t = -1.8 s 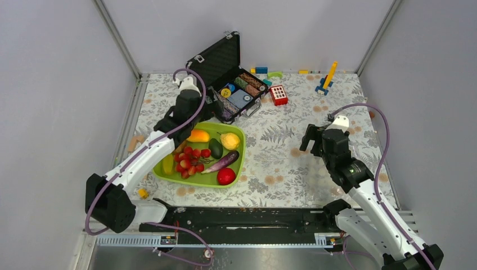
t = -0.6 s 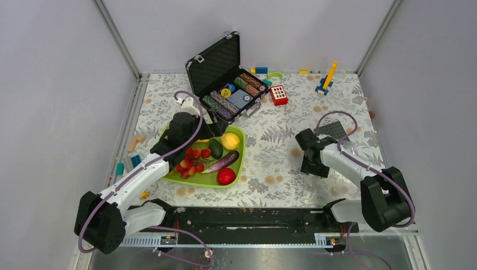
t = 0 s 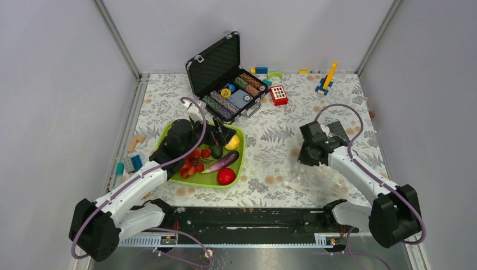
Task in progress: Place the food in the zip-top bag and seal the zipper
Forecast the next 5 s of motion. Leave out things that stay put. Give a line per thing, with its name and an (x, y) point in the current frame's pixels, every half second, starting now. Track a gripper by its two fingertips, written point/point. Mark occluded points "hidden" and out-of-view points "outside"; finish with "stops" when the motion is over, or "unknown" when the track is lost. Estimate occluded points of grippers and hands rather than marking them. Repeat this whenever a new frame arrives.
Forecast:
clear zip-top bag: (317, 173) (293, 148) (278, 131) (274, 126) (275, 129) (275, 127) (261, 124) (252, 121) (250, 119) (250, 119) (260, 122)
robot's left gripper: (219, 128)/(236, 131) (240, 141)/(254, 156) (248, 149)/(261, 165) (253, 150)/(259, 155) (258, 151)/(258, 151) (262, 139)/(262, 139) (257, 140)/(257, 140) (257, 138)/(257, 138) (258, 138)/(258, 138) (257, 139)/(257, 139) (243, 138)/(243, 138)
robot's right gripper: (302, 162)/(302, 162) (279, 138)/(279, 138) (274, 124)/(274, 124) (269, 128)/(269, 128) (274, 126)/(286, 135) (270, 147)/(288, 140) (266, 147)/(285, 138) (260, 149)/(278, 140) (262, 143)/(281, 136) (262, 136)/(268, 134) (287, 127)/(287, 127)

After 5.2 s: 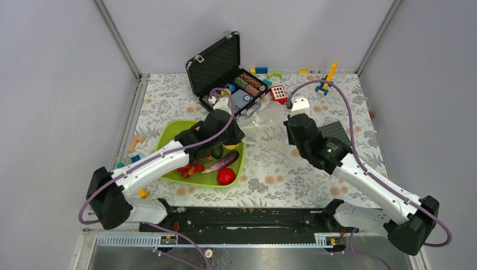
clear zip-top bag: (265, 123) (282, 139) (303, 152) (298, 149) (296, 148) (295, 148) (295, 148) (295, 148) (293, 147) stops
red pomegranate: (226, 176) (226, 176) (226, 176) (226, 176) (226, 176) (226, 176) (228, 177) (228, 175) (232, 160) (247, 143) (267, 136)
robot's left gripper: (243, 134)/(243, 134) (258, 138)/(260, 138) (250, 142)/(267, 145) (225, 145)/(245, 148) (214, 164)/(233, 165) (219, 171)/(234, 172) (222, 172)/(235, 173) (221, 173)/(234, 174) (222, 155)/(235, 156) (241, 131)/(252, 133) (260, 129)/(271, 132)
robot's right gripper: (294, 127)/(294, 127) (300, 145)/(300, 145) (300, 149)/(300, 149) (295, 147)/(295, 147) (292, 144)/(292, 144) (292, 144)/(292, 144) (291, 144)/(291, 144) (292, 144)/(292, 144) (291, 142)/(291, 142) (287, 143)/(287, 143) (281, 144)/(281, 144)

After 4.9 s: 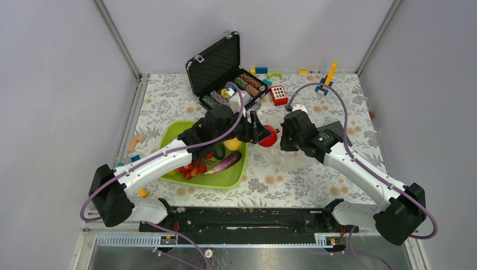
red pomegranate: (267, 136) (269, 136) (268, 139) (289, 151) (298, 155) stops
robot's left gripper: (259, 130)/(270, 132) (262, 131)/(272, 133) (260, 133)/(272, 135) (257, 131)/(274, 134) (229, 130)/(249, 132) (186, 154)/(207, 146) (183, 162)/(199, 147) (185, 171)/(201, 155) (187, 169)/(202, 153) (190, 167)/(201, 154) (191, 163)/(197, 156)

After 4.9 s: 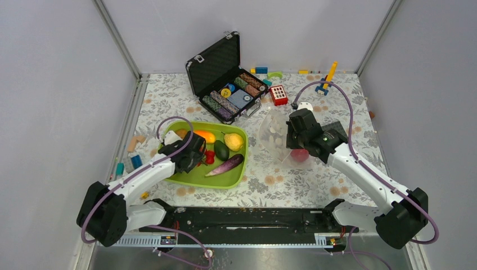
clear zip-top bag: (286, 142) (286, 142) (285, 142) (285, 142) (283, 141) (281, 141) (279, 142) (276, 140) (277, 142) (277, 148) (277, 150)
red pomegranate: (300, 154) (300, 154) (300, 154) (299, 154) (297, 153) (295, 152) (292, 149) (289, 149) (289, 151) (294, 153) (295, 154)
bunch of small red fruit: (196, 157) (195, 154) (206, 144) (239, 142) (255, 142) (264, 145) (264, 152) (265, 151) (265, 146) (269, 151) (272, 153)
robot's left gripper: (191, 164)/(198, 157) (187, 163)/(194, 156) (196, 154)/(204, 152) (225, 144)/(230, 146) (247, 147)/(250, 148) (256, 149)/(259, 147) (254, 156)/(259, 154) (256, 153)/(261, 150) (261, 144)/(265, 139) (258, 140)/(265, 132) (242, 140)/(257, 137)
robot's right gripper: (288, 140)/(288, 140) (287, 141)/(287, 141) (285, 142)/(285, 142) (283, 143)/(283, 143) (279, 142)/(279, 142) (280, 140)/(280, 140) (277, 140)/(277, 140) (270, 144)/(270, 144) (267, 145)/(267, 145) (269, 146)/(269, 146) (275, 144)/(275, 144)

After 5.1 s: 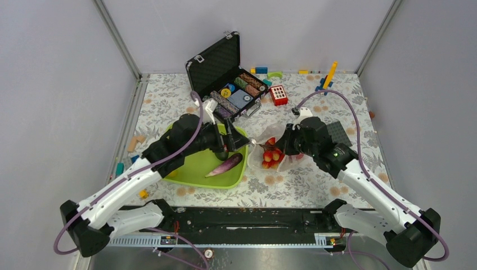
red pomegranate: (295, 154) (294, 159) (293, 163) (293, 167) (269, 175) (280, 173) (284, 173) stops
bunch of small red fruit: (272, 154) (271, 154) (272, 154) (273, 154) (269, 154) (278, 151) (281, 152) stops
robot's left gripper: (233, 141)/(249, 140) (229, 150)/(248, 150) (246, 152)/(257, 153) (256, 146)/(256, 146) (270, 127)/(270, 127) (270, 131)/(272, 132) (247, 129)/(266, 134) (210, 151)/(228, 145) (212, 153)/(228, 144) (215, 155)/(227, 148) (216, 154)/(225, 149)
robot's right gripper: (275, 144)/(275, 144) (275, 141)/(275, 141) (276, 141)/(276, 141) (286, 144)/(286, 144) (305, 145)/(308, 145) (308, 143)/(308, 143) (304, 140)/(304, 140) stops

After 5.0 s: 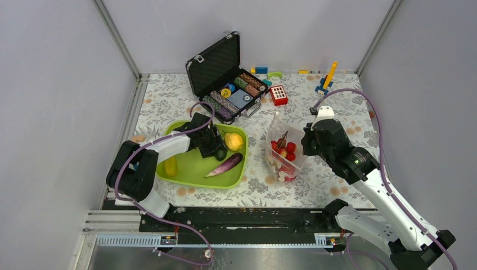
dark green avocado: (220, 150) (230, 134) (239, 121) (269, 127) (281, 133) (274, 168) stops
robot's left gripper: (216, 154)/(226, 148) (215, 139)/(226, 135) (235, 124)/(245, 126) (265, 131)/(272, 139) (279, 132)/(285, 139) (279, 132)/(290, 145) (278, 131)/(289, 144) (244, 135)/(260, 146) (220, 149)/(239, 154) (213, 157)/(233, 160) (217, 165)/(235, 169)

